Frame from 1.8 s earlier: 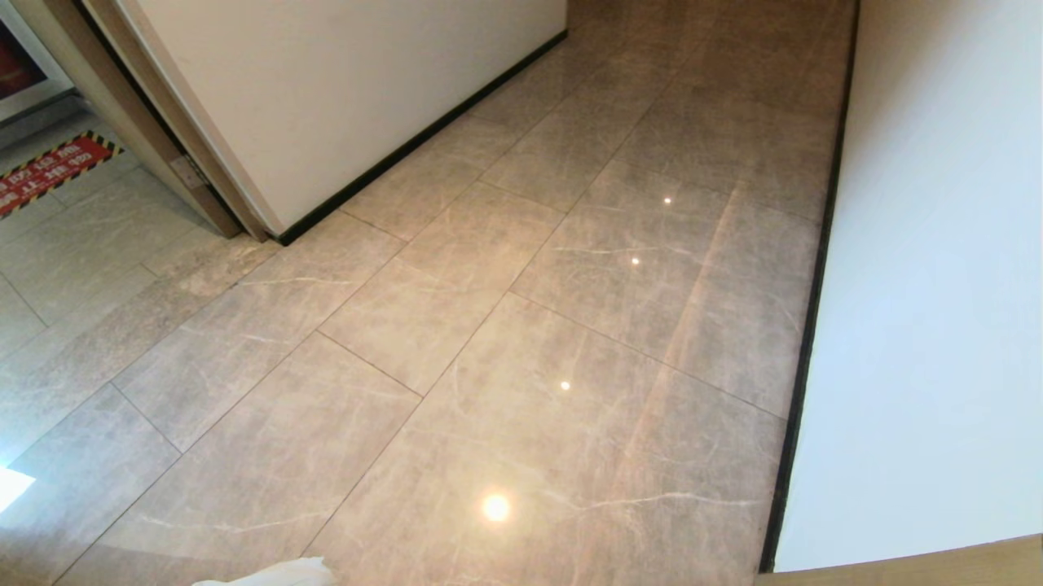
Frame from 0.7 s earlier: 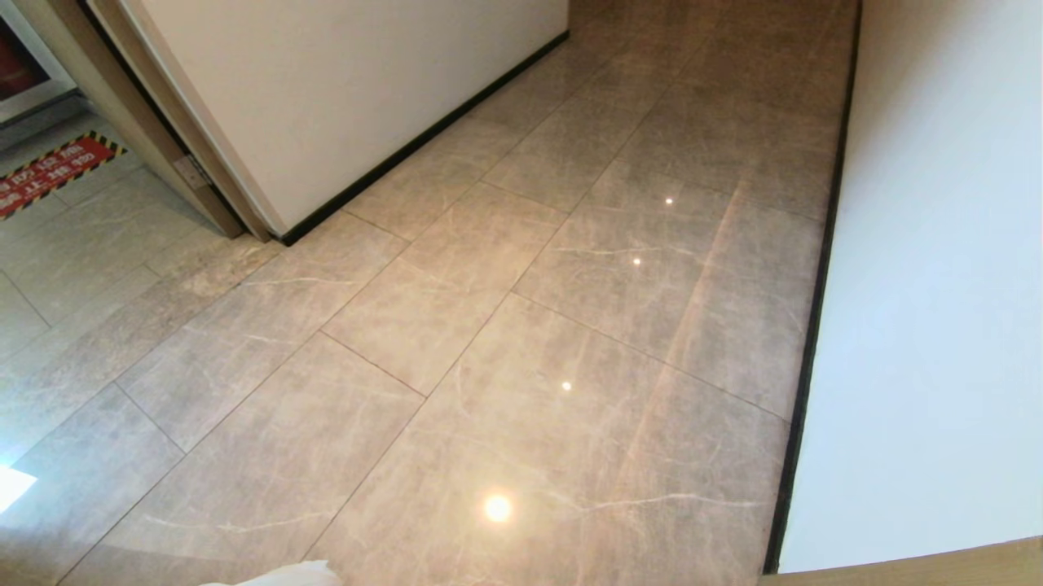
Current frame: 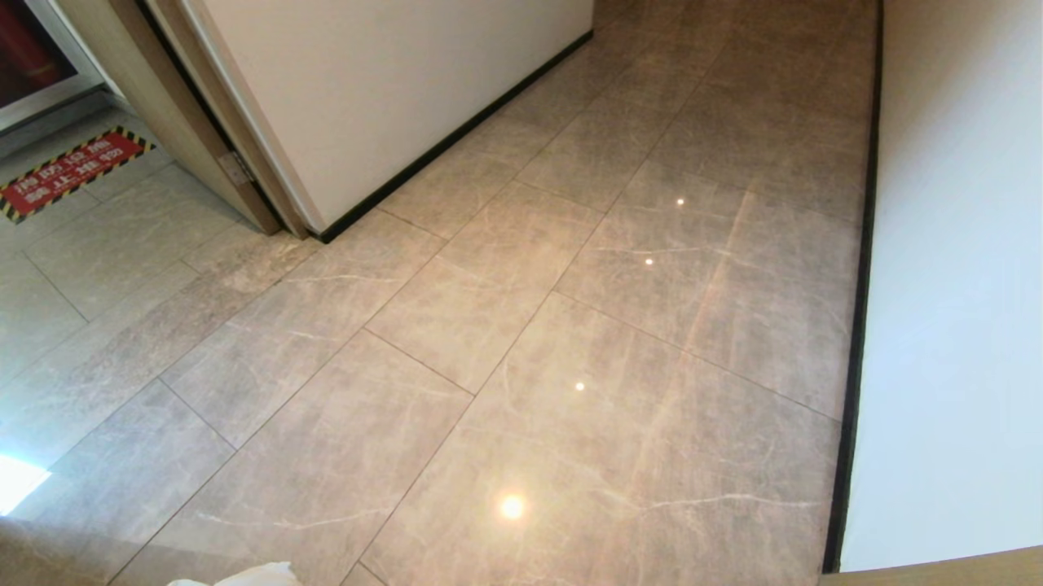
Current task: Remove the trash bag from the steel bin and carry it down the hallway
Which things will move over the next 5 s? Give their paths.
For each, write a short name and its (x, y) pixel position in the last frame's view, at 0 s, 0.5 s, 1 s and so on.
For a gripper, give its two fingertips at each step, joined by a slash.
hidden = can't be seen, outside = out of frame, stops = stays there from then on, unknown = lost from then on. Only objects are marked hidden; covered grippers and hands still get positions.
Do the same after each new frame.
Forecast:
white plastic trash bag with green print: (244, 578) (292, 579) (280, 576) (271, 574) (274, 563) (217, 558) (248, 548) (244, 536) (227, 516) (241, 464) (296, 454)
robot's left gripper: outside outside outside outside outside outside outside outside outside (71, 448)/(77, 449) (239, 448)/(243, 449)

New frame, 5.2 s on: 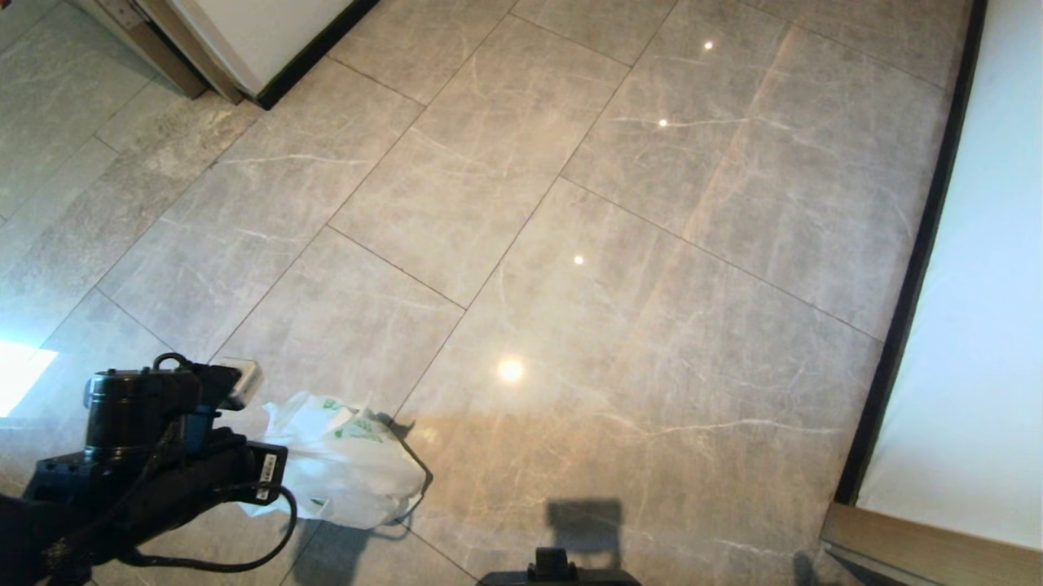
white plastic trash bag with green print: (323, 462) (356, 434) (389, 407) (402, 397) stops
robot's left gripper: (269, 434)/(272, 435) (346, 399)/(349, 400) (353, 388)/(398, 392) (334, 398)/(400, 405) (220, 412)/(288, 416) outside outside outside outside outside outside

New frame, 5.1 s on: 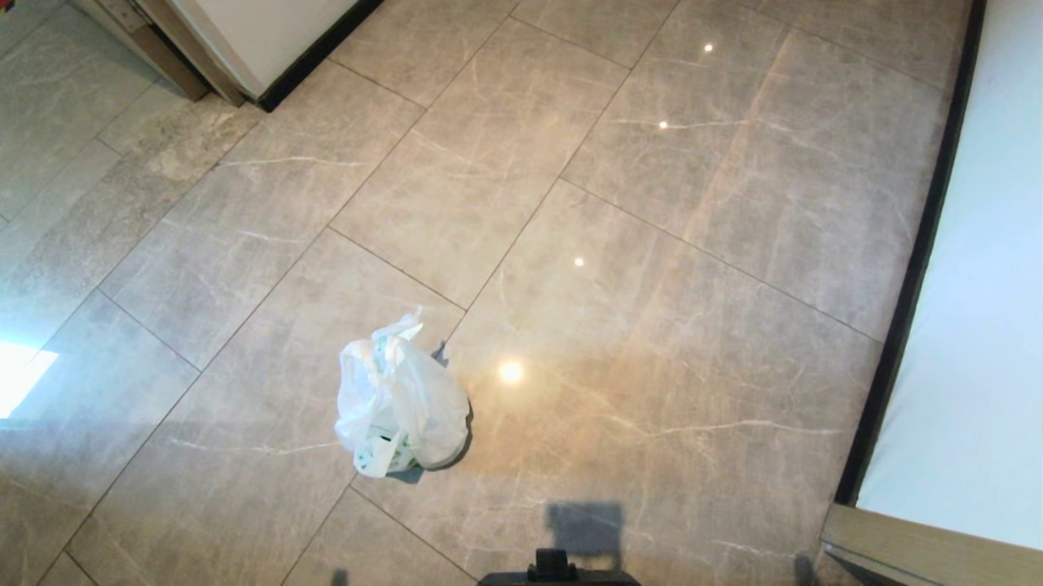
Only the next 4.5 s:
white plastic trash bag with green print: (401, 399) (406, 414) (411, 434) (416, 454) (419, 475) (421, 497) (423, 514) stops

